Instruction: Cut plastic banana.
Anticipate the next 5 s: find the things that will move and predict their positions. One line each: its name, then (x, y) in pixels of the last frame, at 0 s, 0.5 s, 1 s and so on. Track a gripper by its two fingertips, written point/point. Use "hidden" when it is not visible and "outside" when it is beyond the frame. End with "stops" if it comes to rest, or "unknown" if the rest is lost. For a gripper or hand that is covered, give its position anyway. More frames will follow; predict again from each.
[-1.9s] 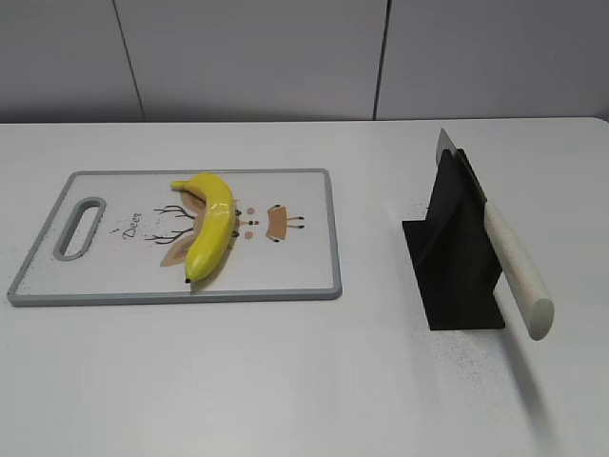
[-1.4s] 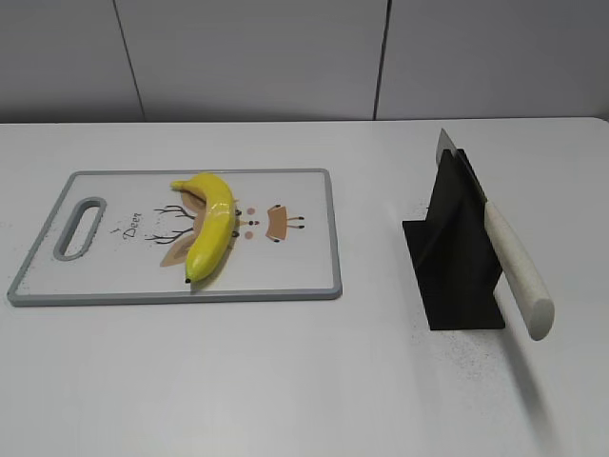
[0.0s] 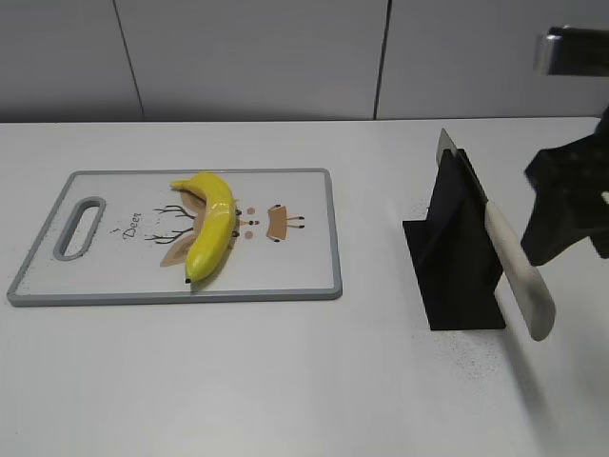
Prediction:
white-handled knife: (493, 227) (497, 225) (502, 223) (505, 203) (502, 111) (500, 18) (395, 52) (285, 92) (230, 115) (232, 116) (235, 122)
robot's left gripper: outside outside outside outside outside outside outside outside/(79, 45) (150, 74)/(148, 113) (142, 100)/(140, 128) (145, 132)/(144, 134)
robot's right gripper: (539, 261)/(605, 258) (489, 299)/(544, 297) (503, 304)/(523, 304) (515, 283)/(537, 285) (552, 240)/(574, 241) (534, 85)/(552, 79) (449, 100)/(454, 88) (348, 118)/(347, 107) (331, 141)/(329, 130) stops

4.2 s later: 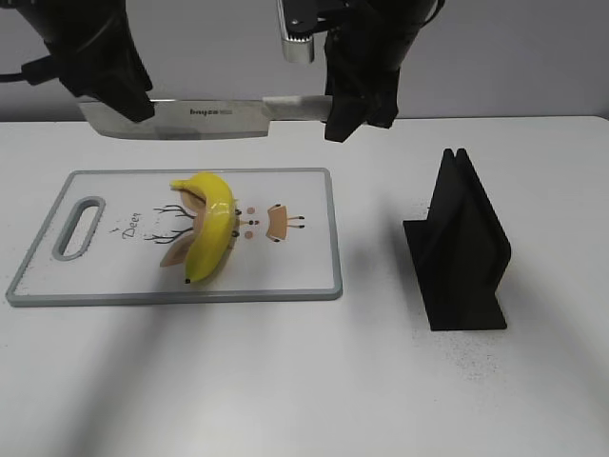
white-handled knife: (231, 116) (232, 115) (238, 128) (240, 141) (243, 154) (239, 130) (236, 114) (256, 94) (357, 26) (424, 47) (472, 113)
robot's left gripper: (146, 87)/(143, 121) (142, 110)/(140, 127) (147, 143)/(146, 144) (173, 202)/(173, 204) (173, 201)/(173, 203) (155, 139)/(155, 141) (167, 98)/(171, 126) outside/(144, 34) outside/(38, 0) outside outside
robot's right gripper: (333, 140)/(331, 129) (332, 140)/(330, 129) (327, 139)/(327, 129) (325, 216)/(325, 207) (324, 210)/(324, 201) (321, 146)/(321, 136) (319, 133)/(319, 123) (323, 126)/(326, 117) (348, 37)/(360, 31) (445, 81)/(463, 78) (511, 205)/(532, 204)

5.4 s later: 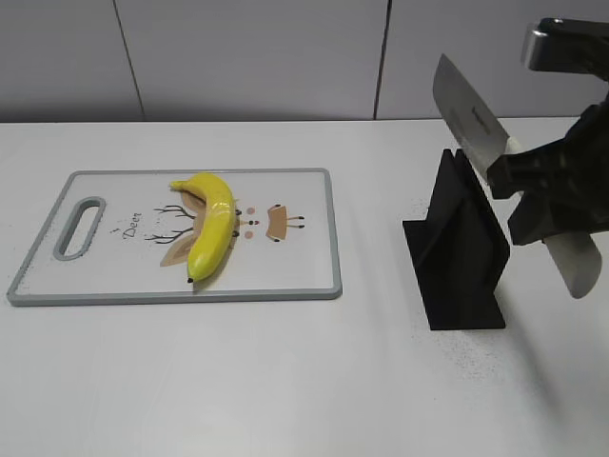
white-handled knife: (514, 171) (523, 162) (511, 176) (500, 188) (493, 203) (487, 212) stops
robot's right gripper: (525, 237)/(546, 237) (533, 228)/(555, 229) (507, 250)/(528, 250) (510, 252)/(529, 251) (499, 263)/(526, 263) (498, 255)/(579, 248) outside outside stops

